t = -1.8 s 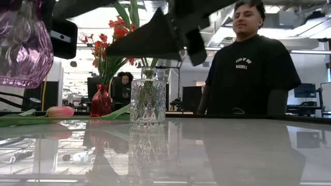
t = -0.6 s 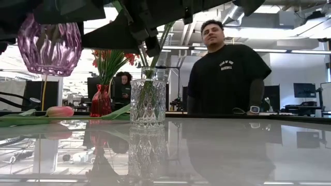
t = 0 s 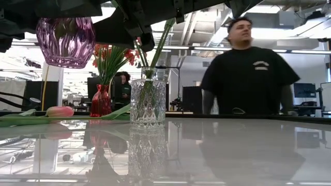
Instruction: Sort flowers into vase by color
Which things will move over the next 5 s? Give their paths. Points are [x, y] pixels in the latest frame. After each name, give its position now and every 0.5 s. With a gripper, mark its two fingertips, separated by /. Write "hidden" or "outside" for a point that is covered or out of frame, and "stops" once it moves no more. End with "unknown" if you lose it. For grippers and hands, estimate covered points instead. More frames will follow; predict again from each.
purple ribbed glass vase: [66, 27] [65, 27] [67, 40] [69, 48] [68, 64] [64, 69] [60, 72] [65, 78] [69, 84] [71, 87] [72, 87]
robot's left gripper: outside outside [92, 17]/outside [88, 40]/[44, 23] [79, 62]/[30, 52] [70, 63]/[27, 56] [67, 63]/[22, 54] [67, 62]/[22, 53] [67, 51]/[19, 37] [72, 65]/[35, 56] [74, 61]/[37, 51]
robot's right gripper: [41, 13]/[79, 38] [42, 13]/[77, 36] [46, 27]/[80, 47] [47, 33]/[82, 53] [44, 54]/[80, 69] [39, 54]/[78, 69] [37, 64]/[77, 76] [42, 75]/[81, 84] [46, 80]/[84, 88] [48, 85]/[85, 90] [50, 87]/[86, 91]

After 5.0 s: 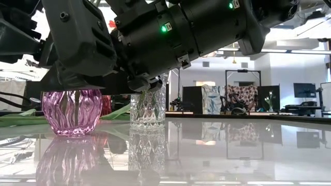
purple ribbed glass vase: [72, 87] [73, 87] [76, 87] [80, 86] [79, 87] [79, 87] stops
robot's left gripper: [74, 60]/[37, 51] [76, 62]/[43, 53] [75, 61]/[42, 51] [76, 61]/[42, 51] [75, 61]/[42, 52] [76, 62]/[42, 53] [76, 62]/[42, 53] [77, 62]/[44, 54] [77, 63]/[44, 55] [80, 73]/[51, 67] [81, 91]/[72, 85]
robot's right gripper: [50, 87]/[86, 91] [51, 87]/[87, 92] [48, 95]/[91, 97] [44, 94]/[87, 90] [51, 99]/[87, 93] [51, 101]/[86, 92] [47, 101]/[86, 92] [42, 103]/[86, 93] [51, 99]/[91, 88] [86, 101]/[115, 91] [109, 98]/[133, 90]

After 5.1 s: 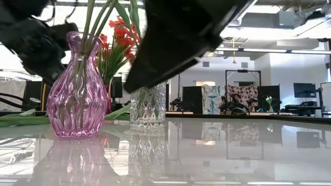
pink tulip with green stem: [106, 115] [106, 115] [107, 114] [106, 95] [100, 55] [74, 17] hidden hidden hidden hidden hidden
robot's left gripper: [81, 97]/[75, 91] [94, 112]/[92, 109] [101, 122]/[100, 123] [109, 108]/[109, 108] [106, 57]/[106, 57] [97, 11]/[97, 11] outside outside outside outside outside
robot's right gripper: [125, 90]/[146, 86] [193, 101]/[197, 91] [211, 107]/[209, 94] [216, 108]/[215, 95] [236, 107]/[234, 91] [227, 101]/[229, 87] [212, 4]/[221, 21] outside outside outside outside

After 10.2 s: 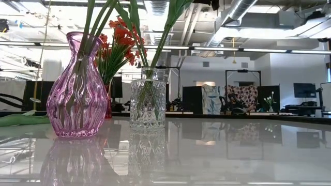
pink tulip with green stem: hidden hidden hidden [69, 8] [75, 9] [74, 10] [77, 18] [81, 26] [85, 34] [82, 36] [80, 36]
robot's left gripper: outside outside outside outside outside outside outside outside [90, 0]/[90, 0] [87, 7]/[86, 7] [86, 11]/[84, 10]
robot's right gripper: outside/[182, 1] outside [213, 15]/[218, 28] [212, 22]/[218, 34] [212, 22]/[218, 34] [211, 20]/[217, 33] stops

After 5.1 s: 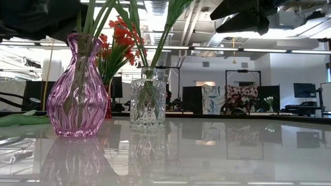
pink tulip with green stem: [32, 117] [32, 117] [32, 117] [32, 117] [32, 117] [32, 117] [32, 117] [32, 117] [36, 118] [47, 107] [58, 90]
robot's left gripper: [85, 11]/[82, 9] [86, 18]/[69, 11] [67, 34]/[50, 27] outside outside outside/[0, 73] outside outside outside outside [49, 76]/[49, 76]
robot's right gripper: [211, 18]/[217, 32] [211, 18]/[217, 32] [211, 18]/[217, 32] [211, 19]/[217, 32] [214, 19]/[217, 33] [218, 19]/[217, 33] [232, 36]/[226, 46] [239, 40]/[229, 50] [239, 39]/[229, 50] stops

